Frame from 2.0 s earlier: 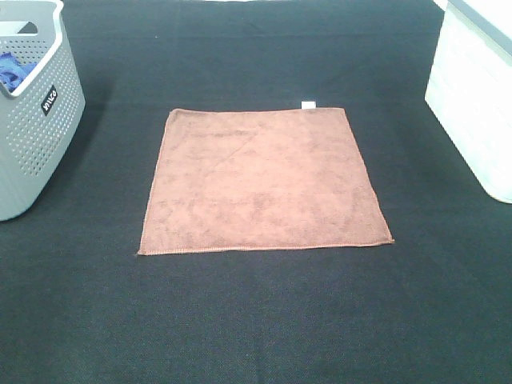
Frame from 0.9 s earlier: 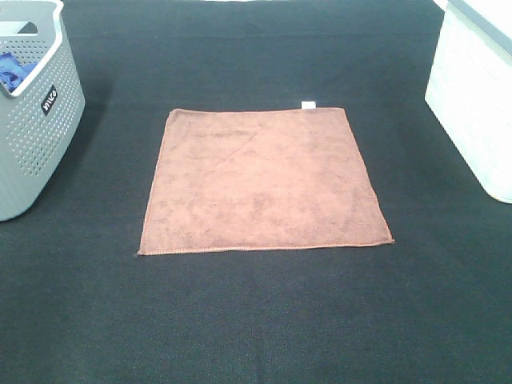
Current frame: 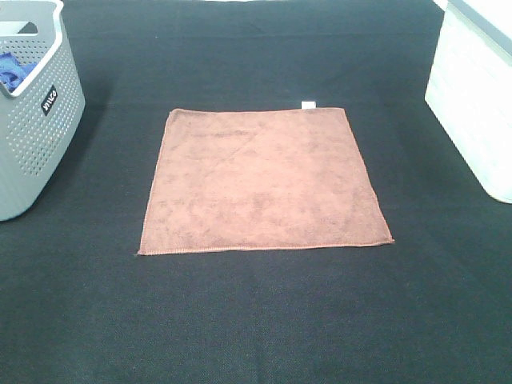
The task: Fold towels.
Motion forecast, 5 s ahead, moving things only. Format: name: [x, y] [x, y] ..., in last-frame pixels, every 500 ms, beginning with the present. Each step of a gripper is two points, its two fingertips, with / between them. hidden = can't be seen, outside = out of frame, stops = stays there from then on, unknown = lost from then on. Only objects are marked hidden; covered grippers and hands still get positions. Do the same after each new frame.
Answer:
left gripper: outside outside outside outside outside outside outside [109, 216]/[69, 244] [137, 216]/[105, 242] [178, 212]/[141, 236] [188, 223]/[176, 232]
right gripper: outside outside outside outside outside outside outside [365, 199]/[425, 225] [349, 208]/[403, 230] [336, 206]/[387, 223] [346, 214]/[364, 218]

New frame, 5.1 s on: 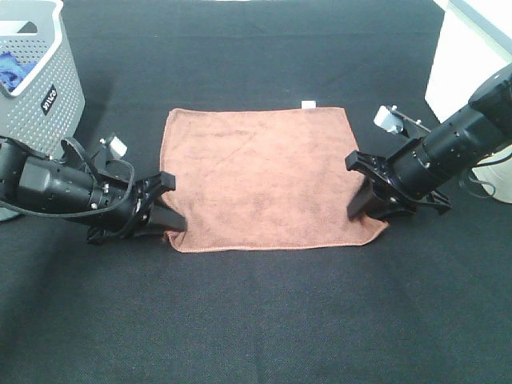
orange towel: [262, 182] [262, 187] [258, 213] [256, 202] [254, 179] [253, 167] [252, 165] [252, 168] [246, 166] [230, 163] [214, 159]
left gripper: [186, 226]/[181, 231] [171, 243]/[165, 250] [145, 277]/[137, 282] [147, 234]/[140, 240] [153, 164]/[146, 169] [156, 139]/[150, 144] [164, 137]/[147, 141] [171, 151]/[137, 154] [163, 157]/[131, 160] [144, 144]/[123, 145] [124, 131]/[116, 130]
right gripper: [350, 216]/[361, 218] [354, 236]/[360, 237] [369, 265]/[375, 266] [364, 222]/[370, 224] [351, 156]/[357, 158] [342, 139]/[348, 140] [331, 131]/[350, 134] [323, 133]/[364, 143] [324, 137]/[368, 153] stops

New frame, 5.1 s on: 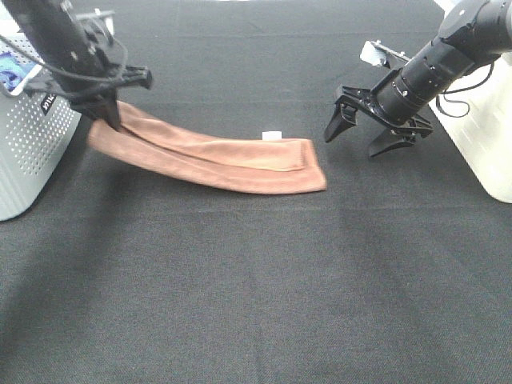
orange towel: [210, 158] [240, 166] [251, 169] [258, 168] stops
left gripper: [119, 128]/[114, 126] [210, 120]/[204, 119] [264, 126]/[246, 133] [307, 108]/[270, 131] [248, 41]/[210, 62] [226, 54]/[189, 71] [219, 54]/[181, 70] [197, 46]/[154, 51] outside outside outside
right gripper: [326, 141]/[370, 155] [326, 142]/[370, 157] [326, 143]/[370, 158] [324, 143]/[366, 159] [280, 121]/[314, 148] [248, 139]/[283, 161] [294, 131]/[326, 156] [334, 98]/[380, 112] [389, 52]/[447, 53] [444, 86]/[483, 90] outside

